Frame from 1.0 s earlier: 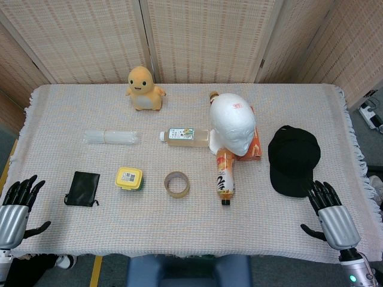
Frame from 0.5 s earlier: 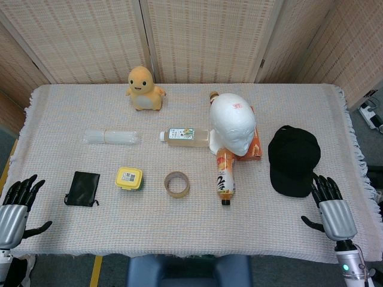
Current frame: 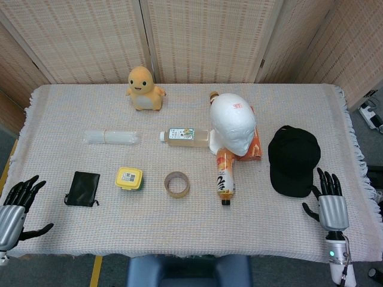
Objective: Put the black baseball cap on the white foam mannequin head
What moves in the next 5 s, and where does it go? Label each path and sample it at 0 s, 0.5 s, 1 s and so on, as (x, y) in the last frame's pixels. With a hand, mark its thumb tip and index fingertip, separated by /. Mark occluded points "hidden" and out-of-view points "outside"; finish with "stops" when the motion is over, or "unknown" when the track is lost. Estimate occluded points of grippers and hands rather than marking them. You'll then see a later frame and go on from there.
black baseball cap: (293, 160) (293, 160) (293, 160) (293, 159) (297, 151) (306, 143) (306, 136) (298, 106) (250, 95) (229, 111) (237, 120)
left hand: (53, 224)/(45, 182) (48, 225)/(39, 181) (42, 221)/(31, 178) (44, 220)/(33, 177) (42, 218)/(30, 175) (41, 217)/(28, 175) (40, 217)/(27, 175) (40, 217)/(26, 175) (37, 216)/(23, 175) stops
right hand: (303, 203)/(312, 186) (289, 200)/(299, 184) (288, 197)/(296, 185) (290, 193)/(297, 182) (297, 182)/(306, 174) (314, 170)/(318, 164) (315, 158)/(320, 155) (310, 127)/(318, 120) (256, 116)/(262, 111) (225, 139)/(228, 132) (240, 152)/(245, 140)

